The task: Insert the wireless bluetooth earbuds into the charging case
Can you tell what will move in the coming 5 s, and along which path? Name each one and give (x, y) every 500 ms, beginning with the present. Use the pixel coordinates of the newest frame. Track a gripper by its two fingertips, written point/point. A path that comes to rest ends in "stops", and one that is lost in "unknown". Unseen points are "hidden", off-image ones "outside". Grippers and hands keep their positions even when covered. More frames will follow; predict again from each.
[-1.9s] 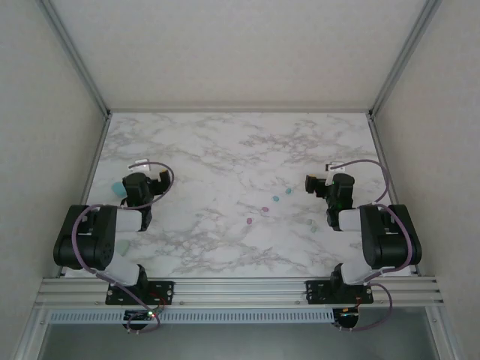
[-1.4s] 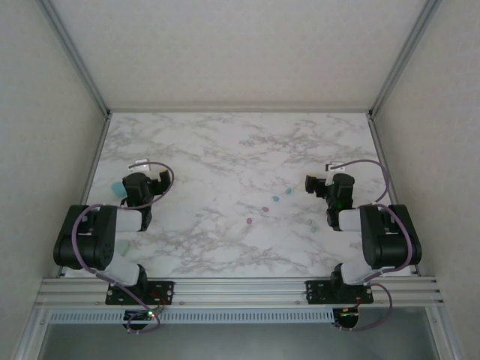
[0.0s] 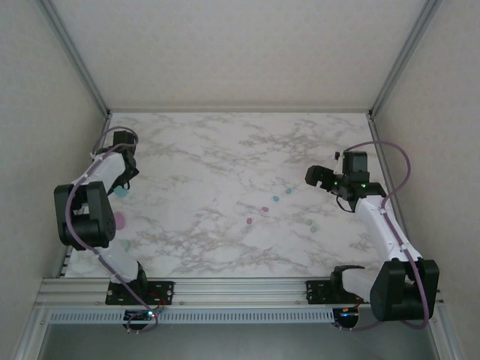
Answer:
blue earbud charging case: (121, 191) (121, 191) (122, 190) (122, 187) (173, 183) (213, 174) (232, 170) (237, 172) (237, 173) (239, 169) (244, 155)
robot's left gripper: (107, 186)/(125, 174) (108, 193)/(122, 182) (114, 194)/(127, 183) (120, 190)/(127, 183) (156, 177)/(165, 174) (215, 177)/(224, 181) (232, 168)/(239, 176) (236, 172)/(241, 182) (237, 171)/(242, 181) (237, 172)/(241, 182) (233, 164)/(243, 188)
robot's right gripper: (311, 175)/(335, 184) (313, 182)/(336, 192) (313, 183)/(336, 195) (313, 184)/(336, 196) (311, 187)/(332, 202) (300, 183)/(317, 198) (284, 164)/(293, 176) (259, 161)/(265, 168) (241, 167)/(248, 173) (236, 172)/(241, 176) (235, 173)/(237, 175)

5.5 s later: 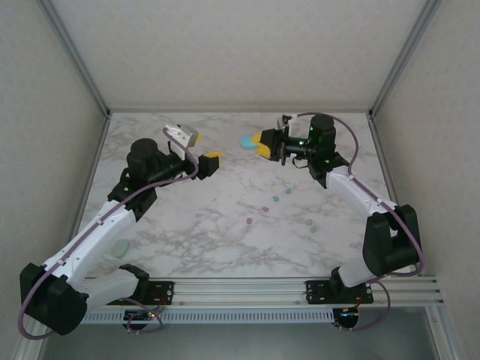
blue earbud charging case: (249, 142) (239, 133) (239, 133) (237, 131) (237, 130) (236, 130) (237, 133) (238, 138) (238, 136) (239, 131) (239, 130)
robot's left gripper: (205, 138)/(224, 153) (227, 130)/(240, 148) (238, 131)/(244, 145) (241, 132)/(247, 144) (242, 131)/(247, 142) (244, 131)/(249, 142) (244, 134)/(248, 142) (245, 142)/(248, 150) (246, 133)/(251, 146) (242, 130)/(248, 144) (243, 128)/(249, 141)
robot's right gripper: (252, 141)/(253, 145) (244, 131)/(243, 137) (242, 132)/(242, 138) (241, 131)/(240, 136) (241, 130)/(240, 136) (240, 130)/(239, 135) (240, 131)/(240, 138) (242, 138)/(242, 145) (242, 138)/(242, 142) (244, 130)/(244, 134) (245, 130)/(244, 134)

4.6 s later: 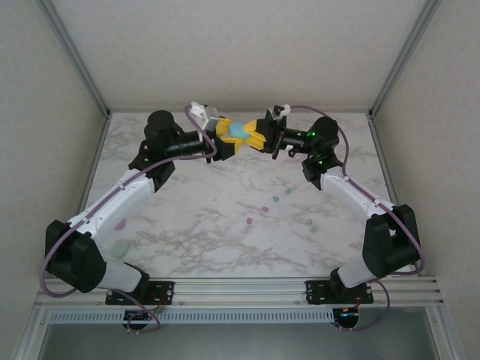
blue earbud charging case: (239, 130) (239, 130) (239, 130) (239, 131) (239, 132) (239, 131) (240, 128) (244, 135) (254, 155) stops
robot's left gripper: (242, 129)/(248, 142) (244, 129)/(249, 142) (244, 130)/(250, 143) (244, 130)/(249, 142) (245, 133)/(249, 144) (245, 132)/(249, 141) (246, 128)/(250, 138) (248, 134)/(251, 143) (257, 156)/(261, 165) (261, 158)/(264, 167) (261, 158)/(264, 167)
robot's right gripper: (245, 130)/(244, 135) (245, 130)/(244, 134) (245, 130)/(244, 134) (245, 130)/(244, 134) (244, 133)/(243, 137) (244, 131)/(243, 135) (246, 128)/(244, 132) (247, 129)/(246, 141) (265, 152)/(276, 151) (265, 167)/(277, 163) (265, 164)/(278, 162)

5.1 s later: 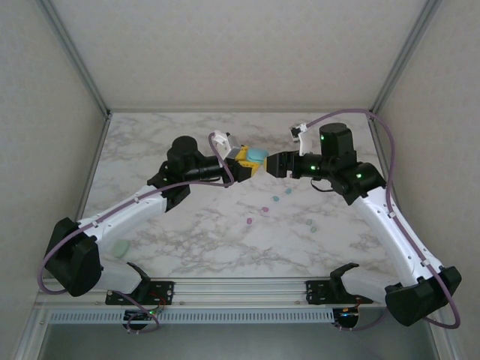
blue earbud charging case: (257, 156) (253, 153) (249, 150) (244, 147) (239, 145) (236, 146) (237, 148) stops
blue earbud: (289, 191) (289, 191) (289, 191) (289, 191) (289, 191) (289, 192) (288, 196) (288, 200) stops
robot's left gripper: (260, 158)/(264, 167) (259, 159)/(263, 168) (253, 156)/(258, 165) (246, 150)/(251, 158) (240, 149)/(245, 158) (238, 151)/(244, 160) (238, 152)/(244, 161) stops
robot's right gripper: (264, 163)/(277, 161) (263, 147)/(278, 149) (289, 143)/(303, 145) (301, 175)/(311, 179) (286, 178)/(296, 181) (281, 183)/(289, 185) (283, 191)/(290, 193) (283, 193)/(290, 195) (279, 188)/(287, 189) (281, 194)/(289, 195) (283, 196)/(291, 197)

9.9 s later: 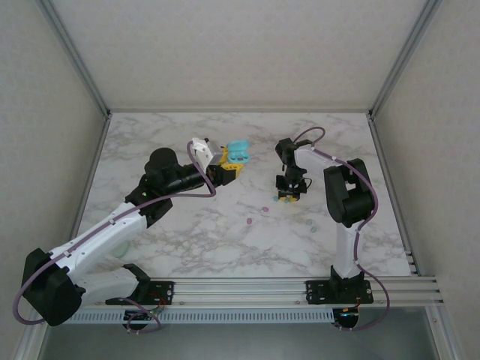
blue earbud: (287, 200) (287, 200) (285, 196) (275, 177) (257, 169) (255, 162) (254, 156) (253, 155) stops
robot's right gripper: (284, 200)/(290, 200) (284, 199)/(291, 200) (285, 198)/(289, 198) (273, 171)/(276, 172) (256, 167)/(257, 168) (258, 159)/(259, 160) (253, 150)/(254, 151) (252, 149)/(253, 150) (251, 149)/(253, 150) (250, 148)/(254, 149) (252, 146)/(257, 148)

